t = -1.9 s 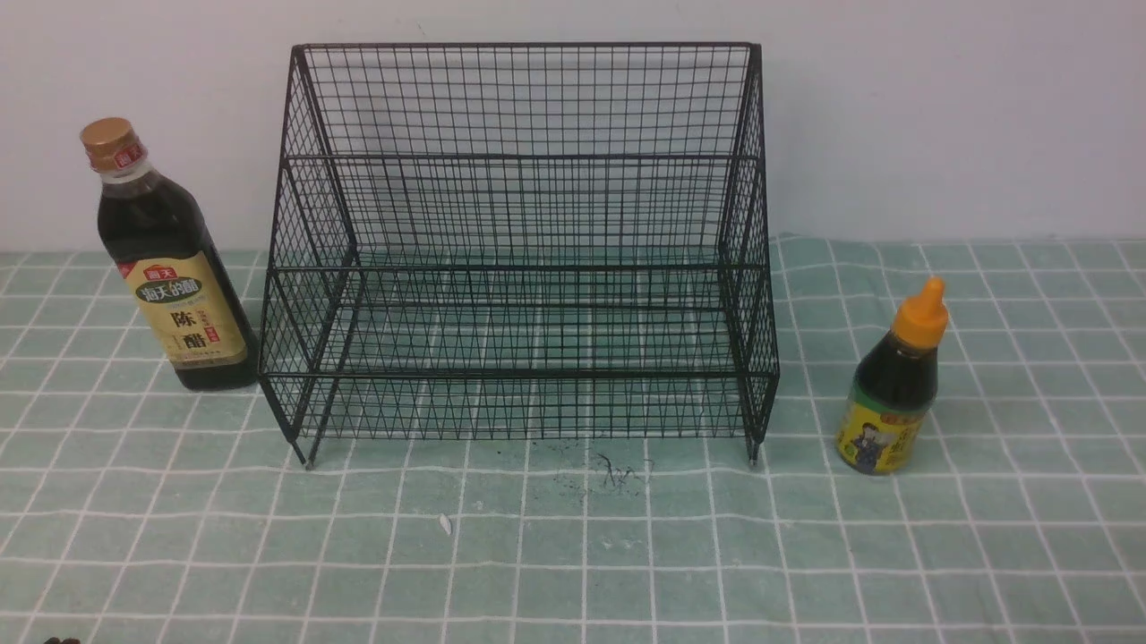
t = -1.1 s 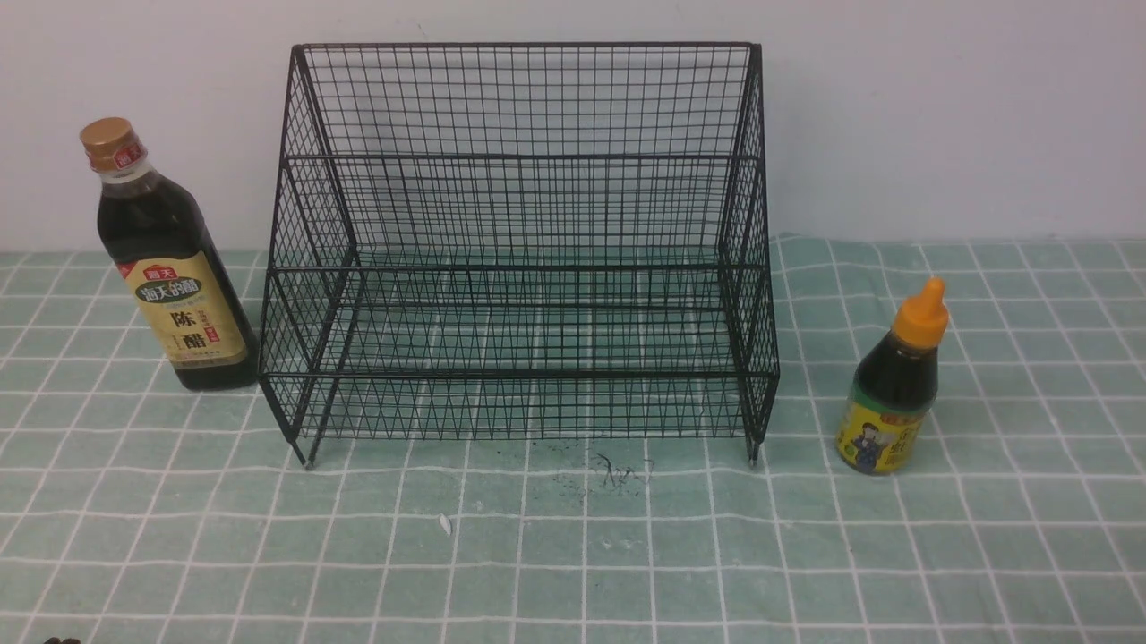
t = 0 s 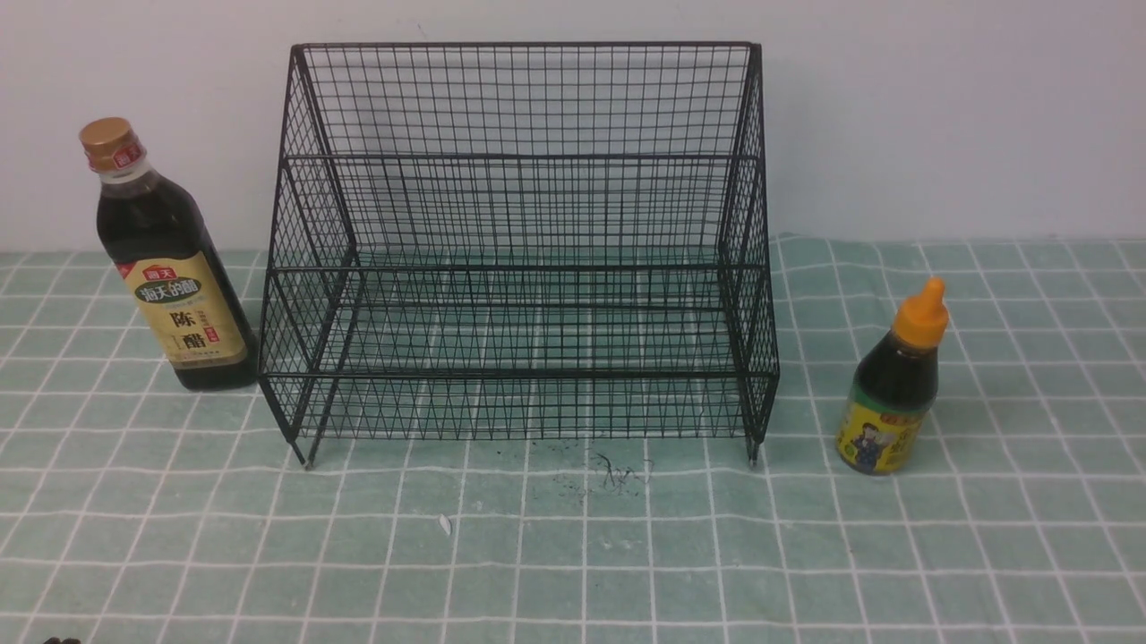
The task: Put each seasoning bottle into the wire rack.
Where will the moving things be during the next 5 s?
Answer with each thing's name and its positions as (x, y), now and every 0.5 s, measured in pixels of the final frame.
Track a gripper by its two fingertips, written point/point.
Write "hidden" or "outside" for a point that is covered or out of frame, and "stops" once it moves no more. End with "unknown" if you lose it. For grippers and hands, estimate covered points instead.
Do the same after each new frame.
small sauce bottle with orange cap: (894, 383) (894, 383) (894, 383) (862, 336) (766, 211) (716, 265) (708, 313) (702, 323) stops
robot's right gripper: outside (1093, 297)/(1133, 297) (882, 341)/(964, 325) (922, 297)/(968, 288) (763, 144)/(808, 128) (699, 208)/(739, 191) (685, 279)/(723, 263) (682, 216)/(746, 199) outside outside outside

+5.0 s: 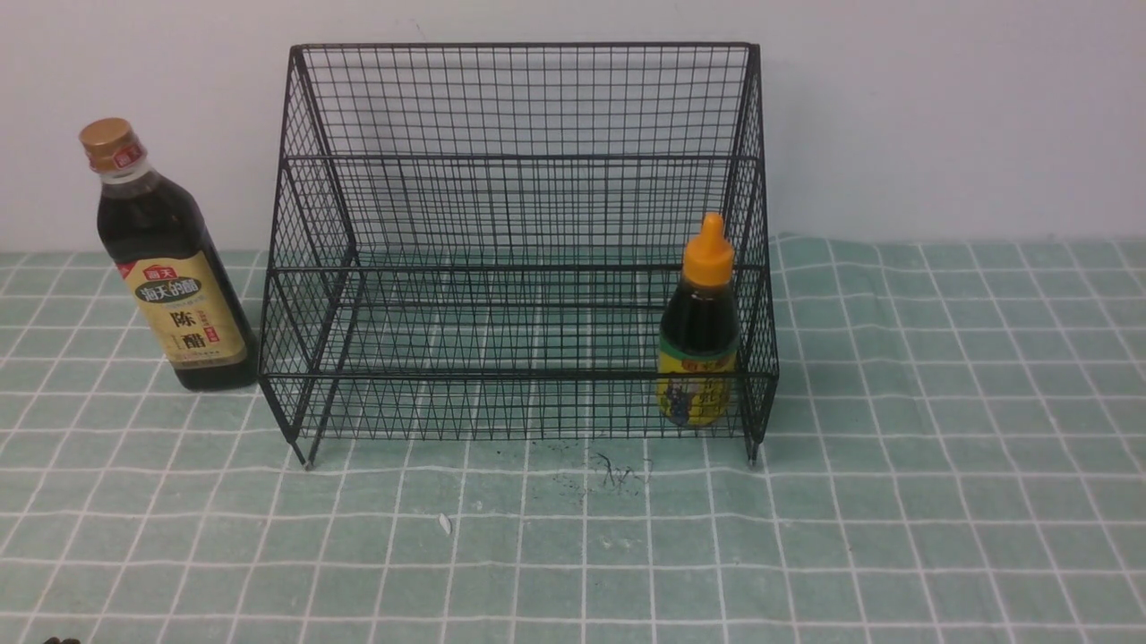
tall dark vinegar bottle: (172, 265) (172, 265) (172, 265) (172, 265) (172, 265) (172, 265) (172, 265) (150, 219) (129, 173) (107, 127) (195, 62)
robot's left gripper: outside outside outside outside outside outside outside/(12, 45) (31, 61)/(122, 51) (105, 135)/(151, 130) outside outside

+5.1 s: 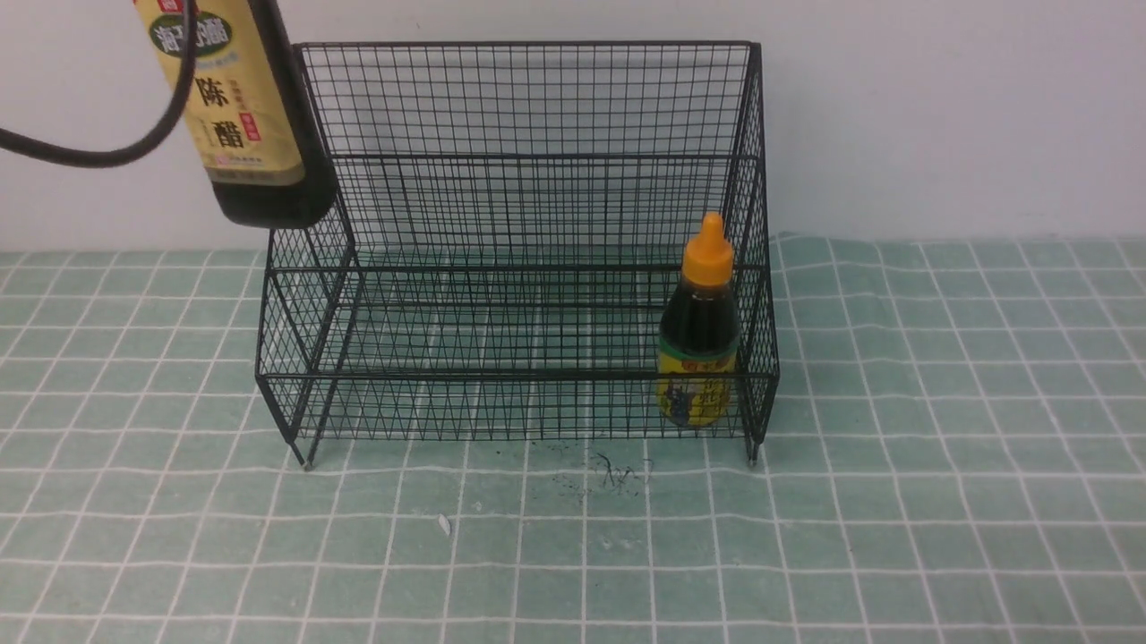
tall dark vinegar bottle: (222, 61) (286, 89) (321, 156) (341, 213) (354, 220) (362, 216) (362, 215) (362, 214) (362, 212) stops
robot's left gripper: outside outside outside (310, 57)/(351, 55) (297, 40)/(357, 39) outside (341, 82)/(347, 82) (365, 196)/(365, 196) (367, 230)/(367, 230) (328, 229)/(328, 229) (177, 136)/(177, 136)

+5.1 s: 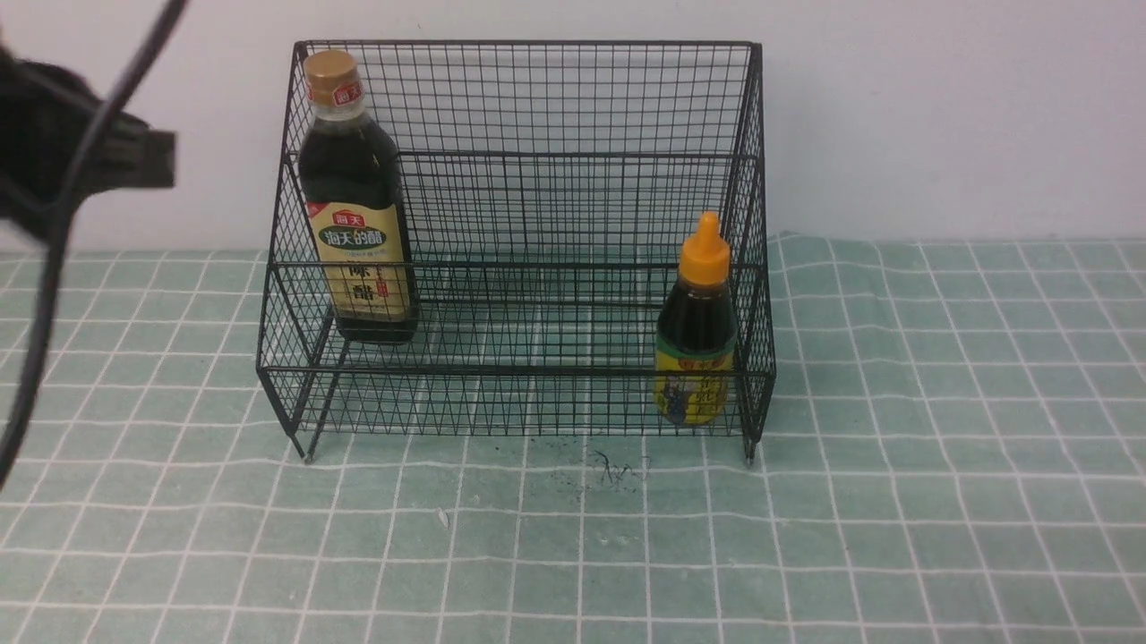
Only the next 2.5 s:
robot's left gripper: (139, 144)/(139, 144) outside outside outside outside outside

